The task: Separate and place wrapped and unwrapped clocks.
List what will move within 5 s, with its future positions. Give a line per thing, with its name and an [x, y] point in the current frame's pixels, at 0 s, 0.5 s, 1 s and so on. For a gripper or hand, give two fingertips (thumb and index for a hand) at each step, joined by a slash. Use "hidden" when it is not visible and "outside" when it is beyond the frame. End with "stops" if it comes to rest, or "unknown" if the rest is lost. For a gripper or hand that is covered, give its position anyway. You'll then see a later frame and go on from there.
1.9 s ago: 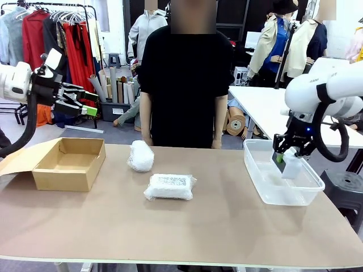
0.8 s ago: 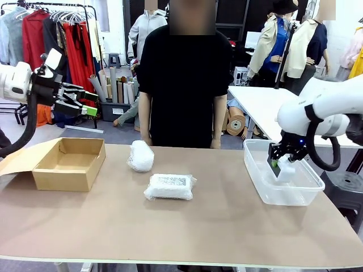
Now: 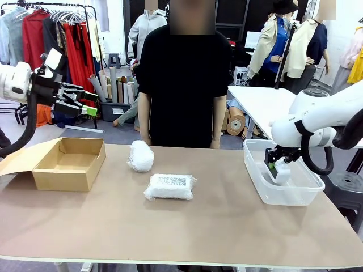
robot's right gripper: [283, 166]/[272, 167] [284, 169]/[273, 170] [289, 167]/[269, 167] [290, 165]/[269, 165] [290, 165]/[269, 166] [289, 165]/[269, 165] [285, 141]/[267, 142] [279, 114]/[272, 113] [292, 118]/[300, 122] [289, 112]/[298, 119] [286, 111]/[295, 118]

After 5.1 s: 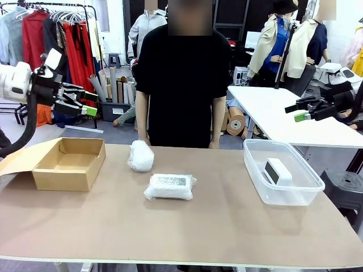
hand on the left: [151, 150]/[147, 157] [149, 141]/[142, 143] [142, 114]/[141, 118] [142, 115]/[141, 122] [145, 123]/[142, 134] [145, 125]/[142, 137] [148, 124]/[142, 135] [151, 121]/[145, 131] [152, 121]/[146, 131] [154, 120]/[147, 130] [153, 121]/[145, 131]
hand on the right: [209, 154]/[212, 161] [209, 154]/[212, 161] [208, 154]/[211, 160] [205, 153]/[208, 160] [203, 153]/[205, 159] [202, 153]/[204, 160] [203, 153]/[206, 160] [209, 153]/[211, 160] [211, 154]/[214, 160] stops
robot's left gripper: [96, 112]/[97, 98] [96, 112]/[97, 98] [96, 112]/[97, 98] [96, 112]/[97, 98] [96, 112]/[97, 98] [96, 112]/[97, 98] [96, 112]/[97, 98] [96, 112]/[97, 98] [97, 114]/[99, 100] [106, 119]/[108, 107] [114, 132]/[111, 119]

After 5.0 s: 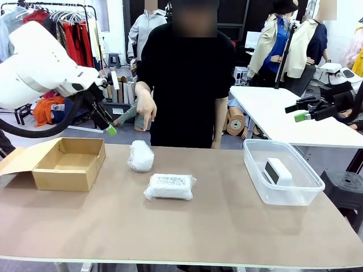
robot's left gripper: [114, 132]/[111, 119] [118, 137]/[116, 125] [122, 129]/[112, 120] [142, 126]/[123, 123] [152, 130]/[131, 131] [152, 130]/[131, 131] [152, 131]/[132, 132] [153, 133]/[133, 136] [153, 145]/[133, 147] [150, 150]/[130, 152] [151, 152]/[131, 154]

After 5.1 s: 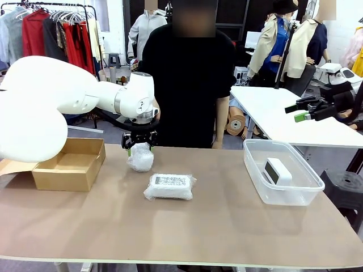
bubble-wrapped clock: [141, 156] [139, 157] [138, 157] [135, 150] [134, 133] [133, 112] [132, 91] [134, 83] stops
hand on the left: [157, 122]/[150, 133] [154, 127]/[148, 136] [151, 131]/[146, 138] [150, 138]/[145, 144] [150, 145]/[145, 151] [151, 149]/[147, 156] stops
robot's left gripper: [151, 152]/[131, 154] [147, 154]/[133, 156] [145, 155]/[133, 156] [143, 149]/[132, 150] [144, 134]/[131, 134] [143, 111]/[130, 110] [143, 90]/[129, 89] [145, 80]/[131, 79] stops

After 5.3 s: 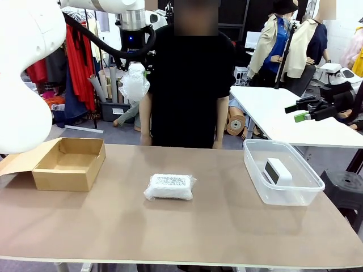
bubble-wrapped clock: [134, 82] [134, 82] [134, 83] [108, 86] [91, 95] [79, 107] [67, 120] [67, 122] [63, 134] [66, 145] [69, 155]
robot's left gripper: [145, 81]/[131, 80] [145, 81]/[131, 80] [145, 82]/[131, 81] [126, 80]/[112, 79] [91, 101]/[77, 100] [77, 117]/[63, 115] [78, 119]/[64, 116] [77, 121]/[63, 118] [73, 133]/[60, 130] [75, 147]/[61, 145] [78, 156]/[65, 153]

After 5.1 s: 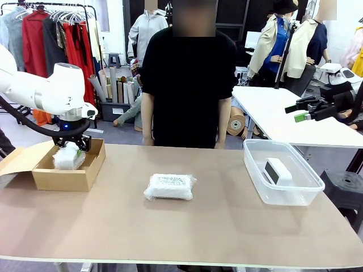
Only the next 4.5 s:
robot's left gripper: [78, 157]/[66, 154] [80, 161]/[67, 159] [80, 162]/[68, 160] [82, 161]/[65, 158] [84, 157]/[62, 154] [83, 148]/[61, 145] [83, 147]/[61, 144] [83, 147]/[61, 144] [84, 144]/[62, 140] [91, 113]/[75, 113]

